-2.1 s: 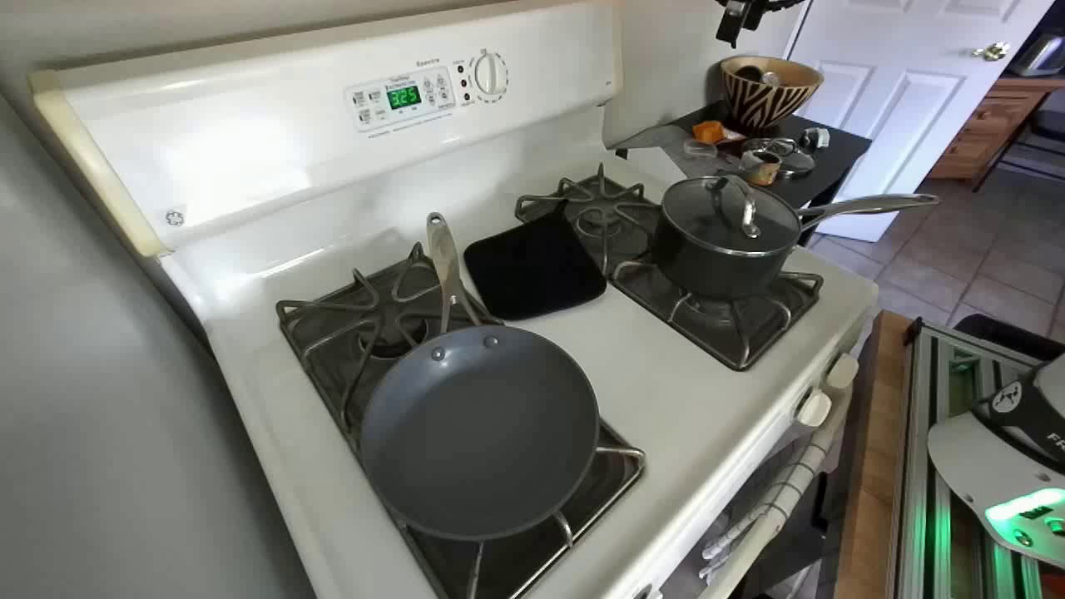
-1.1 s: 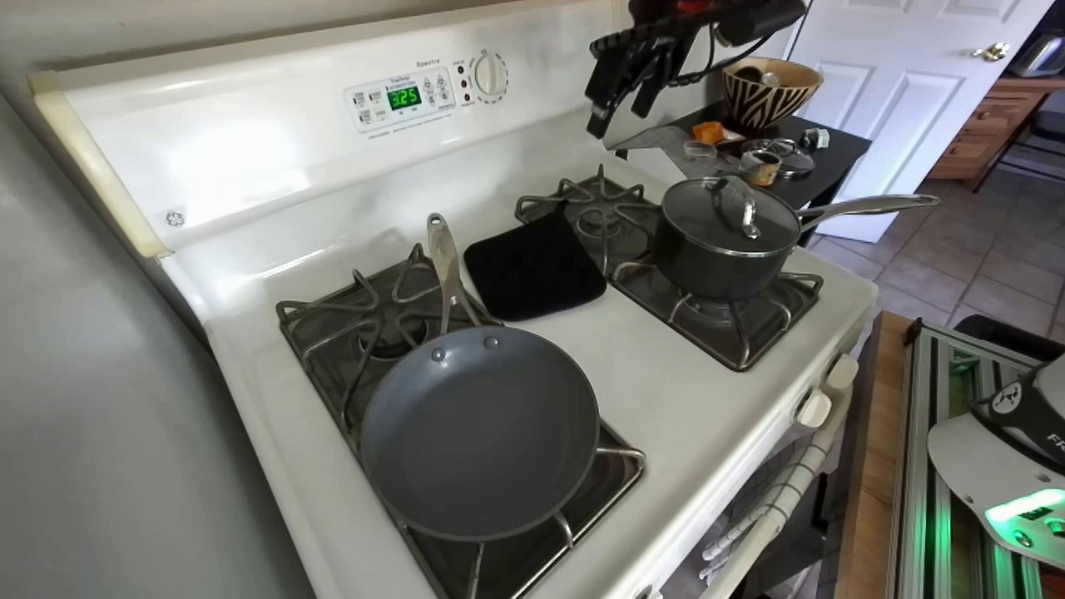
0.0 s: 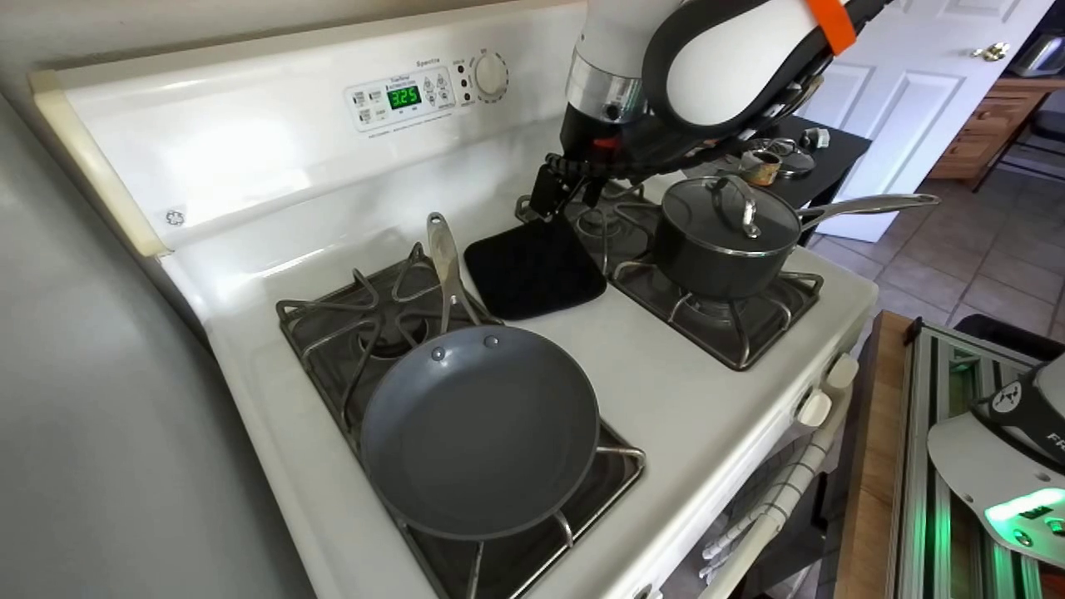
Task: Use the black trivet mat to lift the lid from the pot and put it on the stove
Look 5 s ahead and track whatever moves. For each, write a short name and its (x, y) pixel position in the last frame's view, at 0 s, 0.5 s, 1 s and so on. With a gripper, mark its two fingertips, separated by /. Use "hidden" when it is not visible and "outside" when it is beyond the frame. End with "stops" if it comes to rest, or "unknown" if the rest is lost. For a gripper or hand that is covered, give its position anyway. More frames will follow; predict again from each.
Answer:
black trivet mat: (534, 266) (534, 266) (534, 266) (529, 268) (523, 267) (516, 266) (506, 244) (500, 217) (530, 180) (586, 155) (663, 155)
gripper: (586, 205)/(547, 231) (574, 220)/(536, 248) (554, 239)/(518, 269) (539, 249)/(504, 281) (523, 252)/(500, 273) (512, 258)/(508, 262) (501, 247)/(501, 247) (497, 214)/(497, 214) (522, 179)/(522, 179) (579, 152)/(579, 152) (651, 153)/(651, 153)

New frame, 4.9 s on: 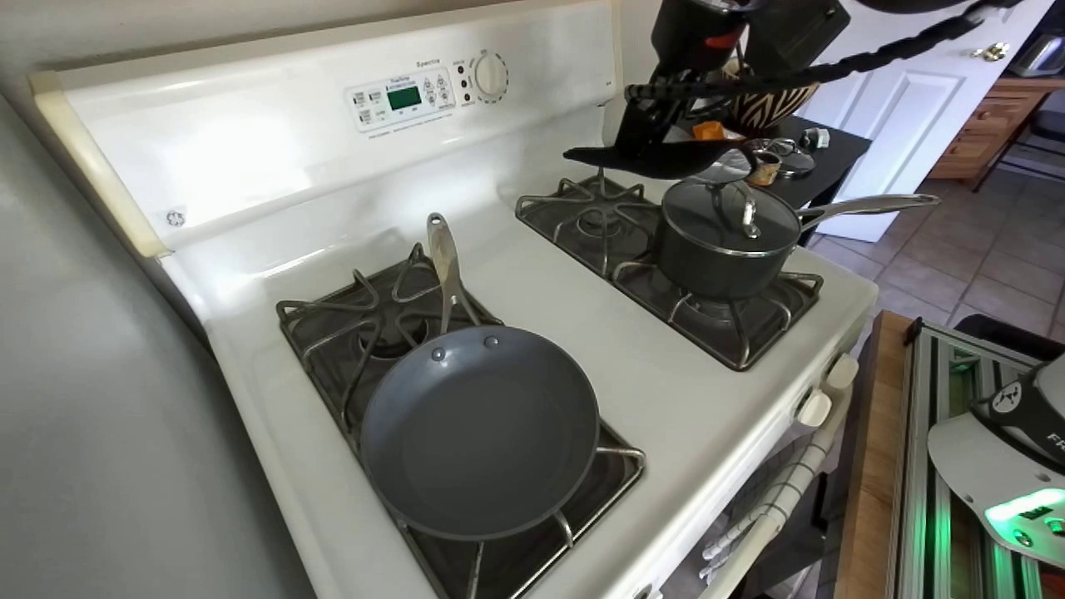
black trivet mat: (654, 158) (721, 133) (727, 158) (728, 186) (729, 200) (729, 201) (729, 200) (726, 196) (720, 191) (712, 187) (711, 186)
gripper: (642, 155)/(642, 155) (708, 128)/(708, 128) (733, 141)/(733, 141) (733, 156)/(733, 156) (740, 158)/(719, 175) (761, 169)/(718, 202) (763, 182)/(718, 205) (753, 196)/(709, 214) (731, 201)/(715, 206) stops

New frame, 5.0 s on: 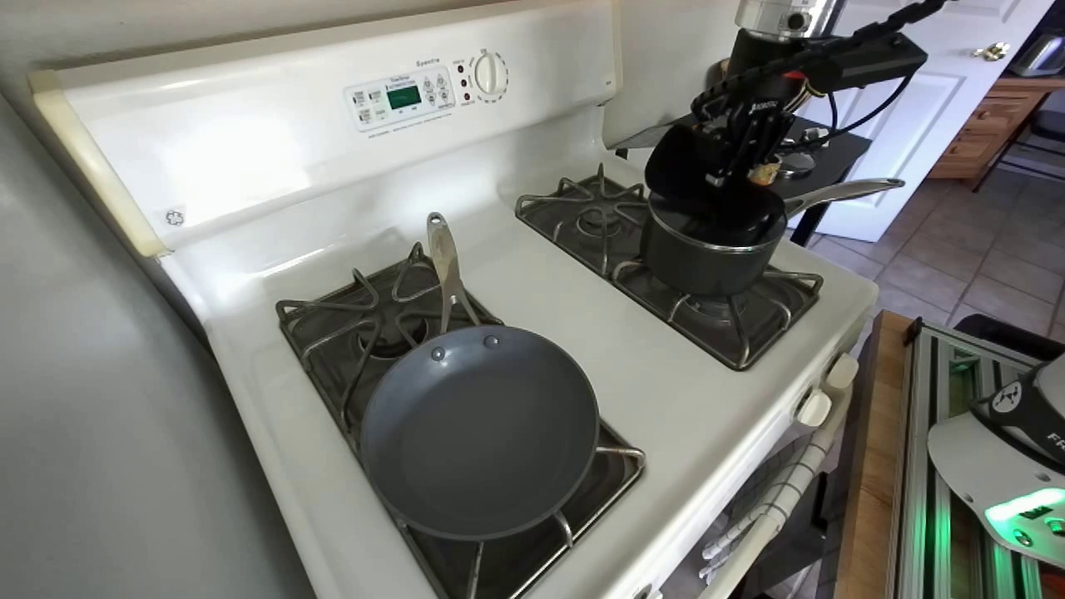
black trivet mat: (711, 186) (702, 167) (668, 125) (603, 105) (547, 123) (533, 164) (524, 209) (516, 230) (513, 236) stops
glass pot lid: (716, 213) (709, 197) (673, 162) (607, 146) (550, 161) (538, 196) (530, 237) (520, 257) (516, 263) stops
gripper: (724, 198)/(715, 201) (718, 183)/(709, 187) (689, 146)/(680, 148) (617, 129)/(608, 131) (553, 155)/(543, 157) (551, 179)/(541, 181) (536, 230)/(527, 233) (527, 247)/(518, 250) (520, 254)/(512, 258) stops

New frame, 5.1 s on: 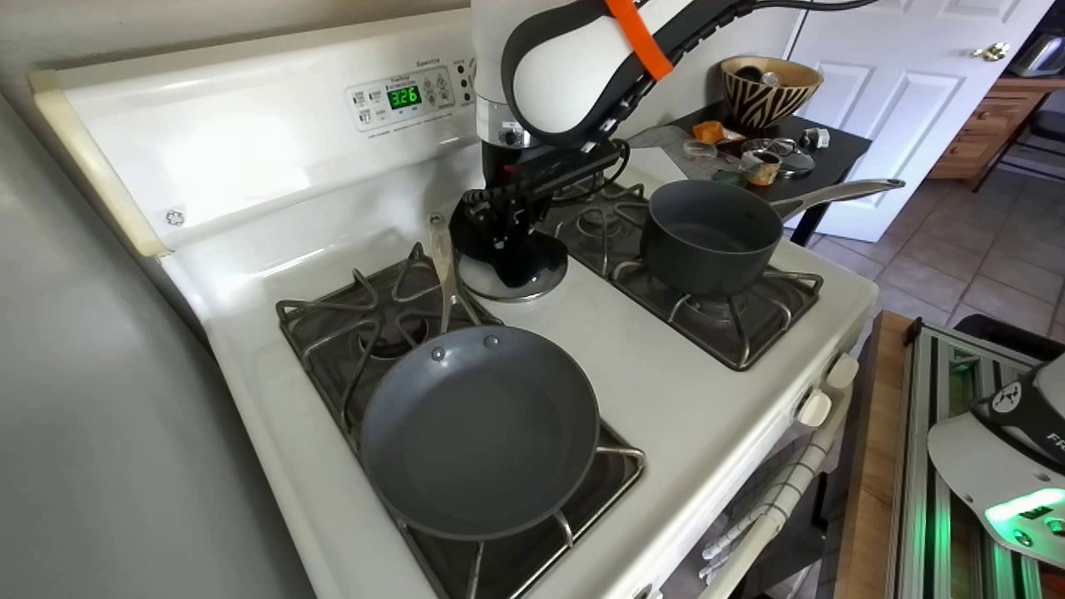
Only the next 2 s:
gripper: (517, 250)/(506, 256) (532, 241)/(492, 263) (531, 218)/(485, 241) (530, 170)/(482, 189) (546, 108)/(495, 120)

